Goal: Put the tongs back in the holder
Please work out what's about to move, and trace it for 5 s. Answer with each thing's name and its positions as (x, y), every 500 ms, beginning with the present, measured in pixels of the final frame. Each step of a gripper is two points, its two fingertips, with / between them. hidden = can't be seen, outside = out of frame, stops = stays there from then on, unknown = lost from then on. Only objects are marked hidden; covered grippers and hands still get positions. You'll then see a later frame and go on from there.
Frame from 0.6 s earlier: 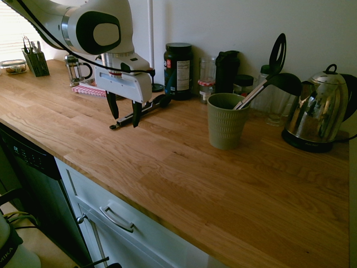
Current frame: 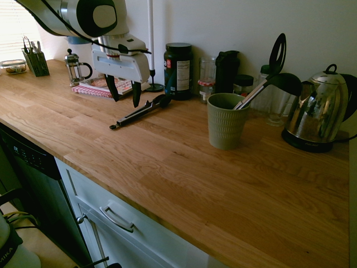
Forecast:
black and steel tongs: (143, 111) (143, 111) (143, 111) (142, 110) (141, 109) (143, 109) (146, 108) (153, 61) (159, 15) (208, 14) (235, 32)
robot gripper: (117, 101)/(136, 107) (122, 103)/(140, 107) (127, 104)/(144, 108) (131, 105)/(147, 107) (137, 107)/(145, 108) (143, 106)/(147, 107) (146, 104)/(149, 105) outside outside outside (236, 17)/(239, 20)

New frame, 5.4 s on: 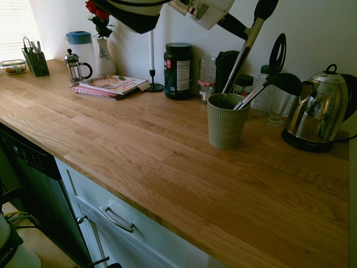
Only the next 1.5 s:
black and steel tongs: (249, 42) (247, 66) (245, 77) (246, 82)
robot gripper: (247, 35)/(250, 40) (244, 60)/(246, 65) (239, 64)/(242, 70) (235, 58)/(240, 65)

